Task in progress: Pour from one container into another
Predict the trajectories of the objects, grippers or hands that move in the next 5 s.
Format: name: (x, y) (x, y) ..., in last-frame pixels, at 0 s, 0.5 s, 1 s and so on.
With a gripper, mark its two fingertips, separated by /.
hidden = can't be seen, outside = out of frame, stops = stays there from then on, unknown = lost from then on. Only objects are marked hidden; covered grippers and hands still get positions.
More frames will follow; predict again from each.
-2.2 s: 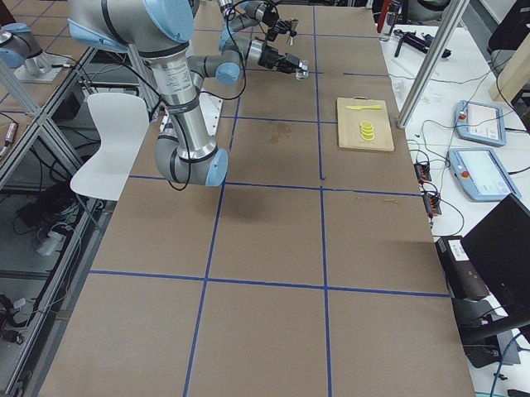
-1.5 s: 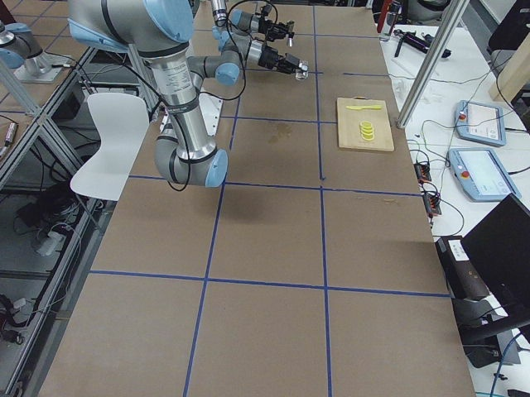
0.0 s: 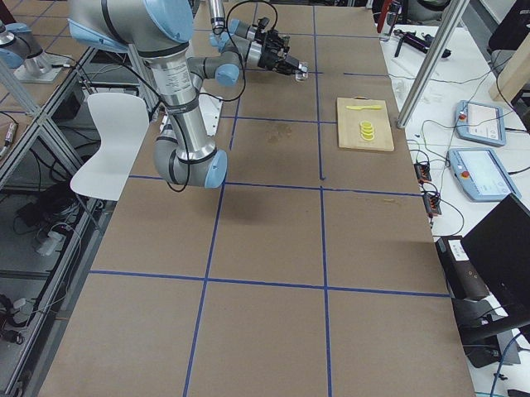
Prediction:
steel jigger: (286, 48) (285, 51) (285, 53) (285, 54) (284, 55) stops
robot's left gripper: (285, 54)/(284, 56) (284, 57)/(283, 59) (284, 59)/(283, 61) (284, 60)/(282, 62) (284, 61)/(282, 62) (283, 61)/(282, 63) stops

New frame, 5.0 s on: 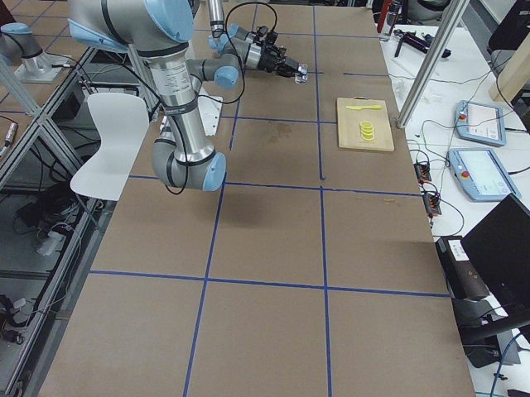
robot's left gripper: (281, 63)/(280, 66) (281, 63)/(279, 66) (281, 63)/(279, 66) (282, 60)/(278, 65) (282, 53)/(277, 59) (284, 45)/(279, 51) (284, 38)/(278, 45) (290, 28)/(280, 37) (303, 19)/(291, 29) (314, 3)/(305, 13) outside/(312, 4)

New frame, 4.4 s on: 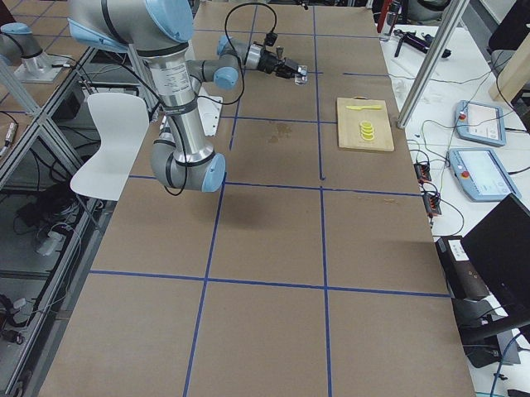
small clear glass cup: (301, 75) (301, 75) (301, 74) (301, 74) (301, 74) (300, 76) (299, 83) (297, 105) (294, 125) (292, 142) (290, 158)
robot's left gripper: (313, 5)/(303, 15) outside/(311, 4) outside/(309, 7) (302, 6)/(299, 15) (295, 7)/(294, 13) outside/(296, 1) outside stops
robot's right gripper: (302, 79)/(306, 75) (302, 78)/(306, 75) (302, 78)/(306, 74) (302, 77)/(306, 74) (302, 77)/(306, 74) (302, 77)/(306, 74) (302, 85)/(305, 83) (300, 107)/(303, 107) (298, 126)/(300, 129) (296, 140)/(296, 146) (294, 152)/(294, 159)

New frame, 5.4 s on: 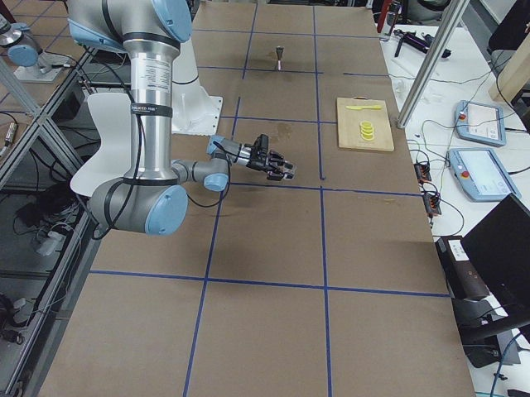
small clear glass cup: (288, 170) (286, 175) (284, 180) (282, 185) (282, 187) (282, 188) (282, 188) (282, 188) (282, 188) (282, 188) hidden
robot's right gripper: (292, 168)/(292, 177) (290, 176)/(290, 185) (287, 180)/(287, 188) (287, 182)/(287, 191) (286, 180)/(286, 192) (285, 177)/(284, 193) (286, 175)/(285, 192) (290, 172)/(289, 188) (300, 166)/(301, 181) (319, 182)/(323, 197) (328, 210)/(338, 226)

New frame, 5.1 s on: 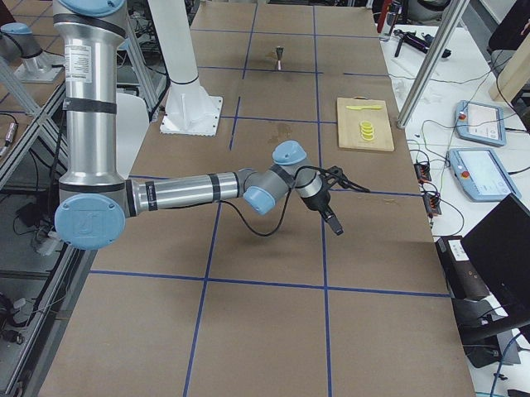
robot's left gripper: outside (297, 0)/(293, 7) stops
robot's right gripper: (328, 216)/(339, 233) (324, 233)/(339, 253) (302, 264)/(311, 292) (273, 285)/(274, 316) (280, 274)/(279, 304) (277, 270)/(277, 300) (275, 265)/(278, 293) (275, 256)/(277, 284) (272, 258)/(272, 286) stops

